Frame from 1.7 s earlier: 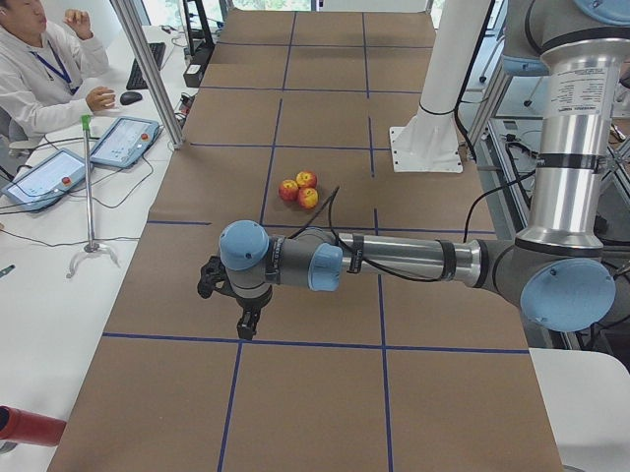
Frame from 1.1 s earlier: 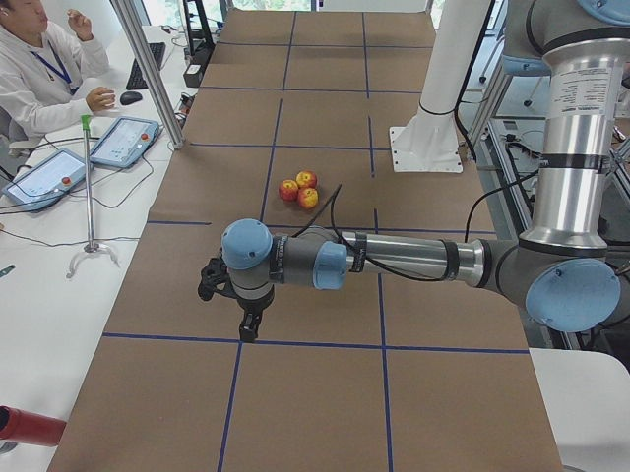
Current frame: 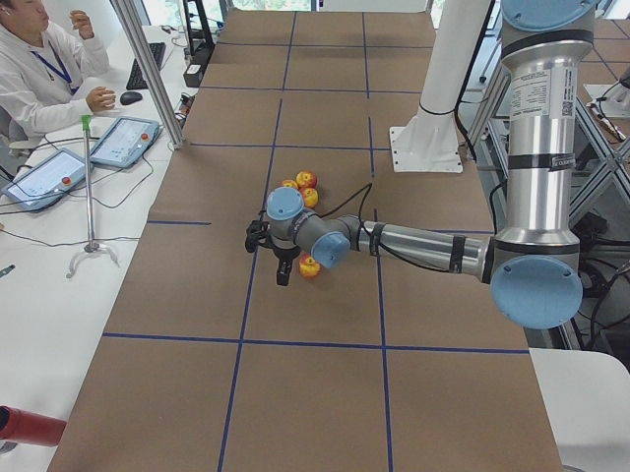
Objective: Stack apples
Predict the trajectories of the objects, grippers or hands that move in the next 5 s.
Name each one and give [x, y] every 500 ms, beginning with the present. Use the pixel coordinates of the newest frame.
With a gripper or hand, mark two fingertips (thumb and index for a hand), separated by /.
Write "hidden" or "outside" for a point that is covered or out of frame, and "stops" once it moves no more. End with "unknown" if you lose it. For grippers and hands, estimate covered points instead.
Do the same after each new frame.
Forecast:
red-yellow apple: [309, 266] [309, 266] [309, 266] [309, 266] [309, 266] [308, 262] [301, 228] [294, 194] [297, 184] [302, 179] [302, 178]
black robot gripper: [282, 285]/[285, 274] [292, 281]/[295, 271] [302, 278]/[305, 267] [308, 276]/[310, 265] [306, 278]/[309, 266] [304, 274]/[307, 263] [299, 240]/[301, 229] [293, 206]/[295, 196] [297, 195]/[298, 186] [302, 189]/[303, 180] [302, 189]/[303, 180]

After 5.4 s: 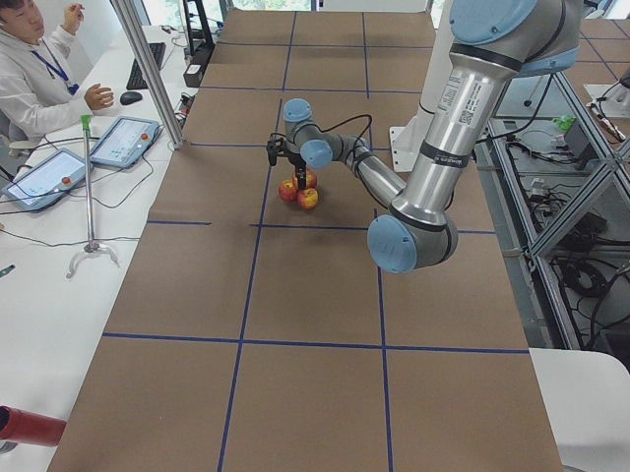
black robot gripper: [302, 190]/[303, 181] [301, 187]/[303, 178] [288, 200]/[291, 192] [267, 225]/[270, 217] [247, 267]/[251, 259] [228, 350]/[234, 342] [236, 364]/[241, 356] [241, 361]/[246, 353] [241, 358]/[246, 350] [238, 355]/[243, 347] [239, 353]/[244, 345]
hand (person's left) on the left: [77, 9]/[84, 8] [75, 22]/[82, 23] [72, 28]/[76, 28] [69, 28]/[69, 25] [70, 31]/[68, 26] [82, 43]/[85, 39] [79, 43]/[85, 41] [59, 22]/[59, 15] [52, 12]/[49, 2] [55, 9]/[53, 2] [57, 8]/[55, 1]
hand (person's right) on the right: [106, 87]/[111, 90] [106, 87]/[111, 90] [107, 88]/[111, 91] [107, 88]/[111, 91] [107, 88]/[111, 91] [106, 88]/[110, 91] [104, 88]/[109, 92] [105, 88]/[110, 92] [101, 87]/[106, 91] [92, 85]/[97, 90] [86, 87]/[92, 92]

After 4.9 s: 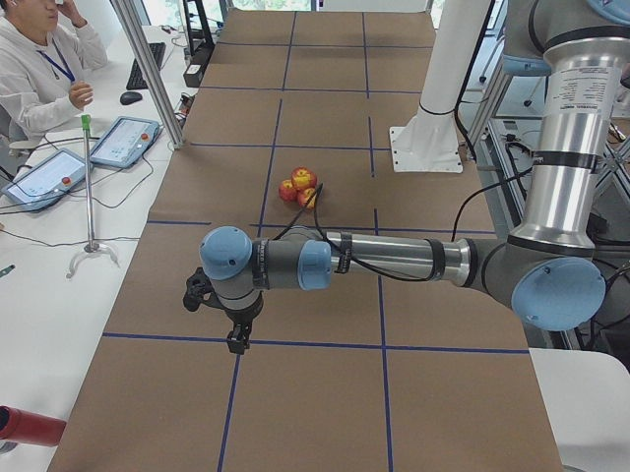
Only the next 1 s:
black robot gripper: [236, 353]/[241, 345] [246, 353]/[251, 345] [256, 352]/[261, 344]
hand (person's right) on the right: [87, 84]/[92, 88] [86, 96]/[92, 101] [86, 109]/[93, 113]

